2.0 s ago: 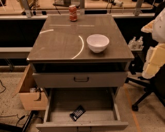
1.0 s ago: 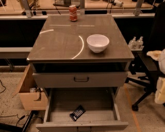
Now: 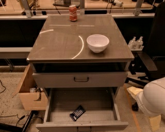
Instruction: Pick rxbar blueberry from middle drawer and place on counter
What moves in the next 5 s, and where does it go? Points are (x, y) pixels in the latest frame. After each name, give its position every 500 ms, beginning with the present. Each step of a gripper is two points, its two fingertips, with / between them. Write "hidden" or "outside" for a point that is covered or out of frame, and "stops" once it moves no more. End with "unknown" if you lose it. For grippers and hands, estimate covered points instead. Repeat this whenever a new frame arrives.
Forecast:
robot gripper with yellow fingers: (127, 89)/(154, 130) (122, 89)/(148, 129) (106, 94)/(129, 127) (92, 98)/(113, 125) (86, 100)/(105, 123) (81, 98)/(103, 118) (77, 97)/(100, 113) (73, 100)/(95, 115) (69, 103)/(90, 119) (67, 105)/(87, 120) (67, 107)/(86, 121)

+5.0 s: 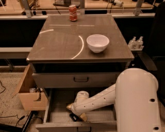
dark blue RXBAR snack bar: (78, 113) (78, 113) (79, 114) (77, 112) (75, 111) stops
robot gripper with yellow fingers: (67, 107)/(86, 121) (71, 110)/(85, 120) (75, 111)/(83, 120) (75, 112)/(78, 116) (73, 111)/(76, 115) (77, 110)/(79, 114) (82, 109)/(84, 112) (82, 109)/(84, 112) (82, 109)/(84, 112) (77, 105)/(90, 117) (71, 105)/(89, 119)

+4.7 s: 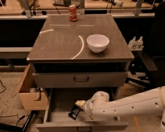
robot gripper with yellow fingers: (76, 103)/(93, 119) (68, 105)/(88, 119) (61, 107)/(82, 119) (57, 108)/(79, 119) (59, 108)/(80, 119) (59, 108)/(80, 118) (59, 107)/(81, 118) (58, 107)/(81, 118) (59, 107)/(81, 118) (60, 108)/(82, 118) (63, 110)/(82, 118)

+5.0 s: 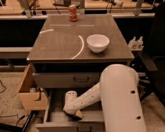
dark blue RXBAR snack bar: (75, 111) (75, 111) (74, 111) (74, 110) (75, 109) (78, 106) (82, 103) (85, 101) hidden hidden hidden
robot gripper with yellow fingers: (63, 110)/(82, 118) (68, 110)/(79, 117) (69, 110)/(77, 115) (70, 110)/(76, 115) (71, 110)/(78, 114) (74, 108)/(81, 113) (78, 105)/(85, 110) (81, 104)/(89, 109) (79, 100)/(88, 106) (77, 92)/(87, 97) (79, 82)/(90, 88)

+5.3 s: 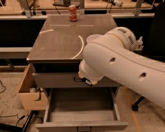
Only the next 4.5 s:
dark blue RXBAR snack bar: (89, 74) (85, 68) (83, 67) (79, 64) (71, 55) (57, 49) (48, 41) (47, 42) (50, 59) (62, 116)
robot gripper with yellow fingers: (80, 77)/(92, 84) (78, 72)/(92, 79) (76, 71)/(90, 77) (73, 68)/(86, 73) (65, 59)/(78, 62) (53, 52)/(64, 53) (46, 45)/(57, 45) (43, 45)/(55, 46) (40, 46)/(55, 47) (28, 41)/(67, 45)

